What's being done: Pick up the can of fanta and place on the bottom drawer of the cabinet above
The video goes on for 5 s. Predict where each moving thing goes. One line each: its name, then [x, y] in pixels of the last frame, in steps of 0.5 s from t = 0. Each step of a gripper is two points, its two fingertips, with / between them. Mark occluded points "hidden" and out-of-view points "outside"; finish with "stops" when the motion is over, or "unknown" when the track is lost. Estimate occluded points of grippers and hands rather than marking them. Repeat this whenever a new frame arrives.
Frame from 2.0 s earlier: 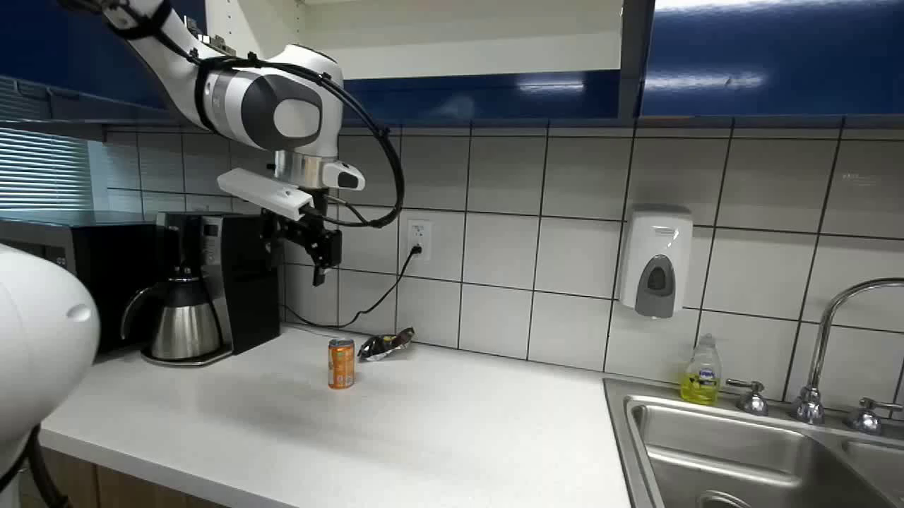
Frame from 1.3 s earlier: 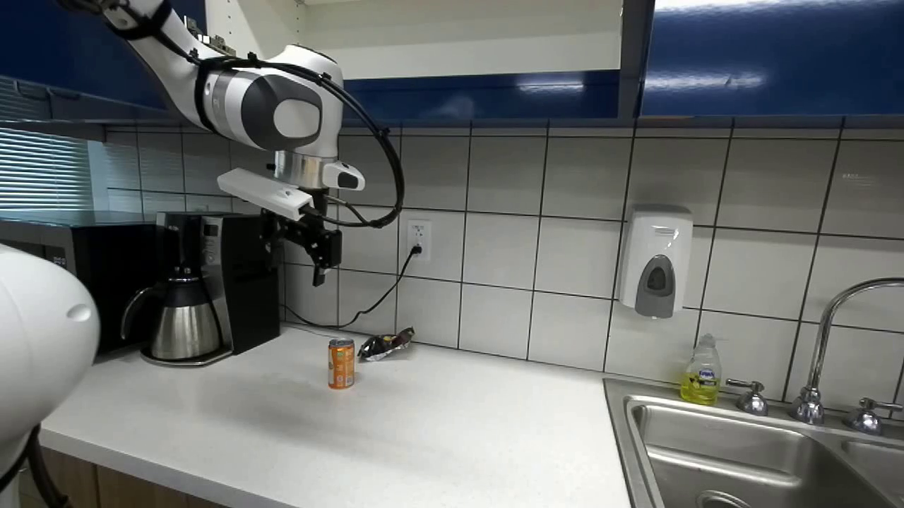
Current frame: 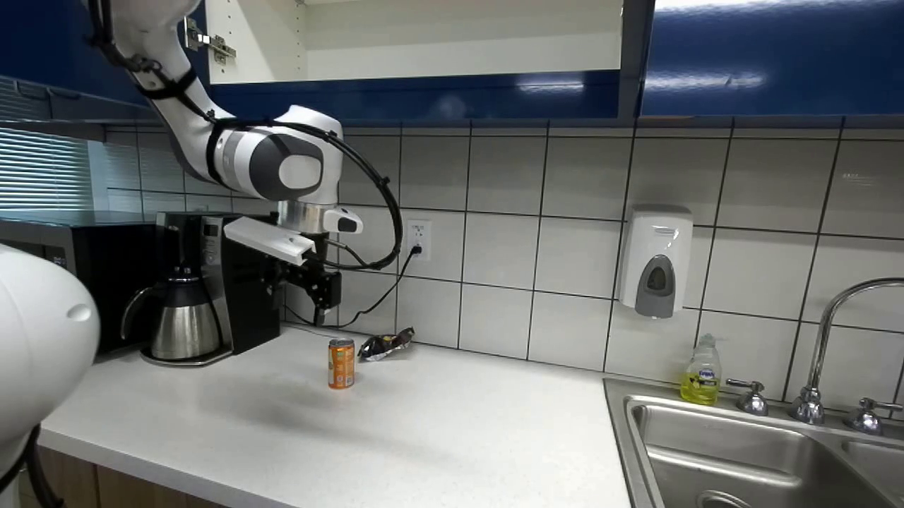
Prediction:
gripper: [318, 323]/[278, 308] [330, 359]/[290, 346] [339, 380]/[299, 371] [347, 377]/[308, 372] [353, 368]/[316, 364] [356, 366]/[320, 362] [357, 364]/[322, 360] [358, 362]/[323, 359] [354, 360]/[331, 359] [355, 359]/[331, 357] [347, 347]/[324, 344]

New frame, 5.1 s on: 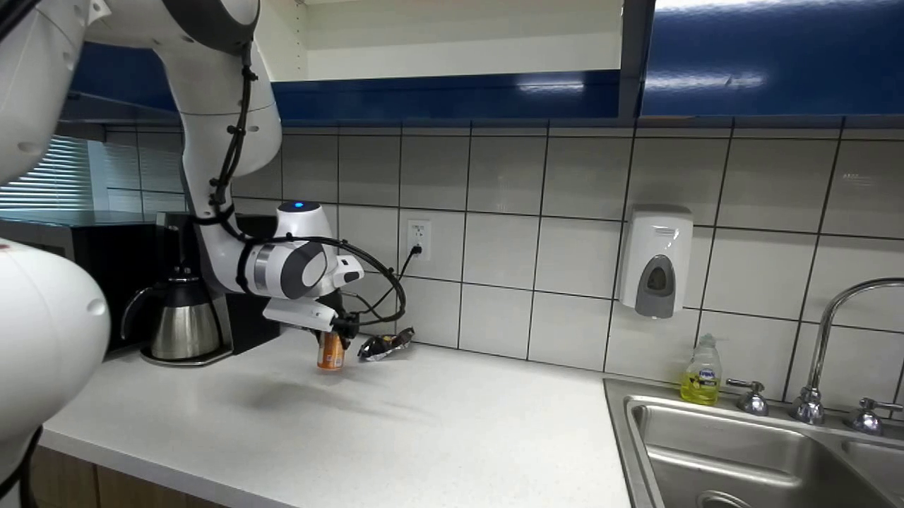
orange Fanta can: [332, 346] [318, 323] [302, 296] [279, 242] [266, 170] [257, 92] [268, 45] [293, 38] [311, 44] [326, 52] [342, 59]
gripper: [346, 345]/[322, 342] [333, 326]/[309, 321] [320, 298]/[295, 294] [298, 248]/[270, 245] [283, 172]/[254, 170] [278, 94]/[248, 93] [289, 46]/[260, 46] [314, 39]/[288, 41] [335, 35]/[310, 38] [348, 41]/[324, 44] [360, 61]/[337, 63]

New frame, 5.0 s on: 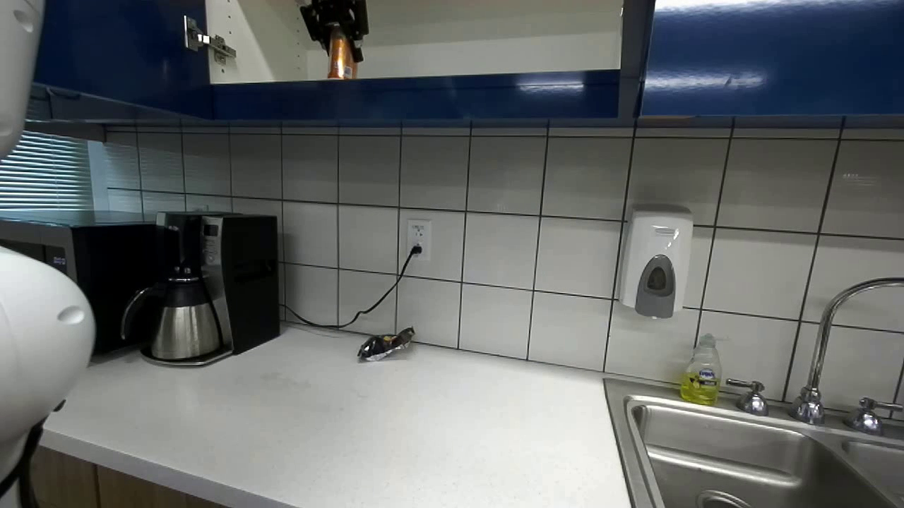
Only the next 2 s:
gripper: [360, 61]/[337, 63] [365, 65]/[336, 67] [364, 63]/[331, 65] [347, 42]/[311, 42] [318, 37]/[279, 36]

